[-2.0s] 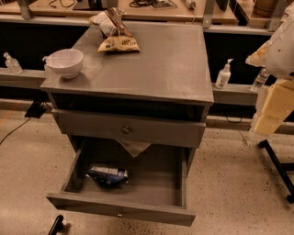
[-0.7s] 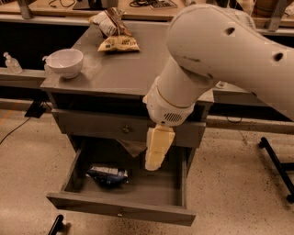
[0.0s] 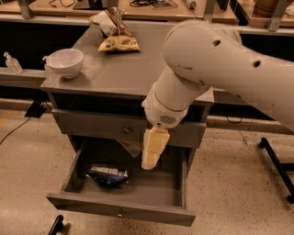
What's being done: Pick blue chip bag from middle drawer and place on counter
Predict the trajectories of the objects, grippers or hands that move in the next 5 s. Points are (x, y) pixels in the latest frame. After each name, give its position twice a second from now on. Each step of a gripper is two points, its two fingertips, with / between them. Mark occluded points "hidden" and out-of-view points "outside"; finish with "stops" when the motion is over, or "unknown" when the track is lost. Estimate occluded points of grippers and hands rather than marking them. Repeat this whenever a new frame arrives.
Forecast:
robot gripper: (142, 105)/(146, 168) (133, 131)/(132, 192) (124, 140)/(121, 199) (114, 141)/(111, 197) (105, 141)/(102, 196) (96, 146)/(91, 198) (90, 145)/(83, 196) (90, 143)/(86, 193) (89, 140)/(89, 188) (91, 141)/(93, 186) (94, 142)/(95, 186)

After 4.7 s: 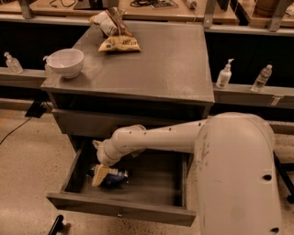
blue chip bag: (107, 176) (107, 176) (107, 176) (107, 176) (107, 176) (106, 178) (102, 182) (103, 181) (103, 179) (104, 171) (104, 159)
robot gripper: (93, 141)/(94, 185) (95, 142)/(96, 186) (94, 143)/(96, 187) (95, 146)/(95, 190) (95, 154)/(95, 194) (94, 165)/(94, 197) (91, 178)/(92, 196) (93, 179)/(92, 192) (92, 177)/(93, 183) (94, 165)/(95, 171) (97, 148)/(97, 154)

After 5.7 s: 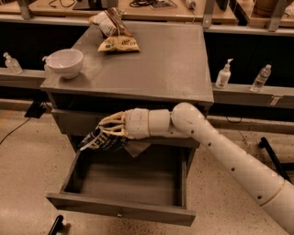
blue chip bag: (105, 140) (113, 128) (122, 116) (129, 104) (133, 90) (137, 77) (140, 68) (143, 63) (147, 64) (147, 67) (148, 69)
robot gripper: (100, 123)/(101, 128) (106, 110)/(107, 115) (111, 98)/(113, 103) (117, 84)/(119, 89) (123, 67)/(124, 73) (128, 51)/(130, 57) (130, 42)/(132, 47) (131, 39)/(133, 44) (135, 41)/(136, 45) (135, 33)/(134, 58) (141, 19)/(137, 70)

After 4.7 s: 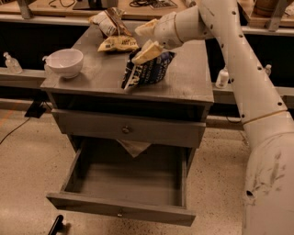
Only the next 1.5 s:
robot gripper: (136, 30)/(133, 62) (141, 18)/(137, 70) (145, 12)/(142, 68) (149, 6)/(148, 66)

